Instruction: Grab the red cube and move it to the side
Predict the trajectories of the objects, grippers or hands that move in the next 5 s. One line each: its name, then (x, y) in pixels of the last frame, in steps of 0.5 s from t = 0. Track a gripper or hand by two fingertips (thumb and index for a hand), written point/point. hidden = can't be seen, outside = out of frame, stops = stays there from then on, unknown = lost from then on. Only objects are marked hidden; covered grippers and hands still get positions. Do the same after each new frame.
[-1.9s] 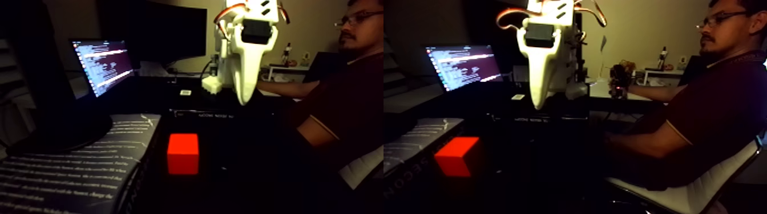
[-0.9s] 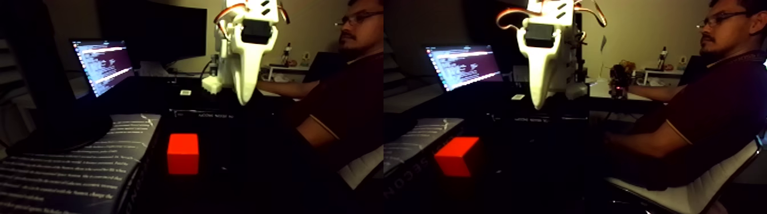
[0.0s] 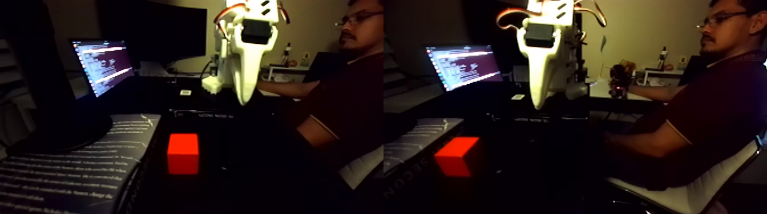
hand on the left: outside outside outside outside outside (337, 45)/(329, 34) (294, 63)/(287, 58) (252, 80)/(244, 81) stops

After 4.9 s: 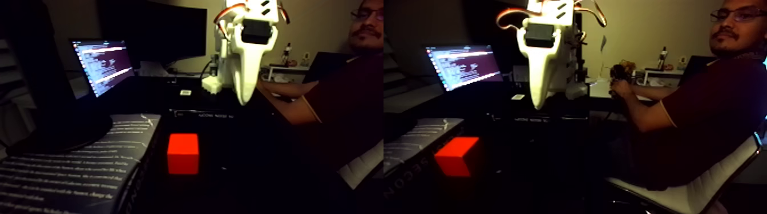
white robot gripper: (243, 104)/(242, 99) (234, 98)/(234, 94) (218, 103)/(219, 99) (206, 102)/(209, 98) (198, 120)/(200, 115) (194, 147)/(198, 123) (188, 164)/(194, 129) (181, 178)/(189, 135) (177, 187)/(187, 137) (175, 189)/(186, 139) (177, 169)/(186, 139)
hand on the left: (252, 80)/(244, 81) (256, 71)/(249, 71) (256, 56)/(249, 55) (254, 53)/(247, 51) (253, 50)/(246, 49) stops
hand on the right: (248, 84)/(241, 81) (252, 75)/(244, 73) (252, 67)/(244, 65) (249, 65)/(242, 62) stops

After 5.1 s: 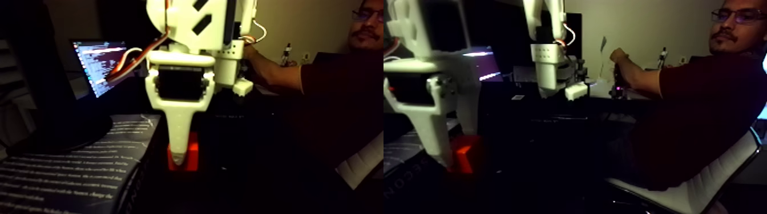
red cube: (183, 152) (193, 124) (189, 107) (156, 111) (133, 115) (128, 118) (123, 121) (118, 123) stops
white robot gripper: (177, 166)/(186, 139) (188, 134)/(196, 113) (183, 114)/(192, 97) (147, 117)/(162, 100) (120, 121)/(140, 102) (113, 126)/(138, 105) (105, 132)/(135, 107) (99, 134)/(135, 107) (148, 89)/(179, 60) (214, 71)/(225, 54) (232, 102)/(232, 97)
hand on the left: (251, 47)/(243, 47) (252, 49)/(245, 49) (252, 51)/(245, 49) (249, 48)/(242, 47) (247, 47)/(240, 45) (247, 47)/(240, 45) (247, 47)/(240, 45) (247, 47)/(240, 46) (250, 53)/(243, 52) (253, 66)/(246, 66) (254, 77)/(247, 78)
hand on the right: (246, 65)/(238, 62) (247, 64)/(240, 61) (246, 64)/(239, 61) (242, 65)/(235, 63) (238, 66)/(231, 63) (238, 66)/(231, 63) (238, 66)/(231, 63) (239, 65)/(232, 62) (245, 59)/(239, 57) (251, 64)/(244, 62) (250, 79)/(243, 77)

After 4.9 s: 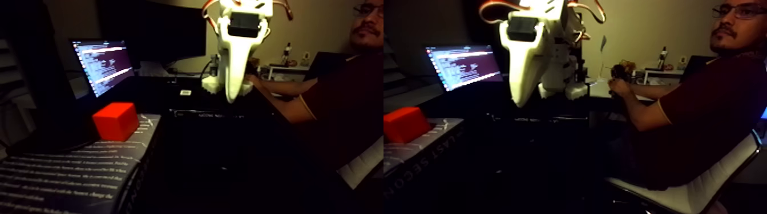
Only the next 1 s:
hand on the left: (254, 77)/(247, 78) (253, 79)/(246, 80) (239, 88)/(232, 90)

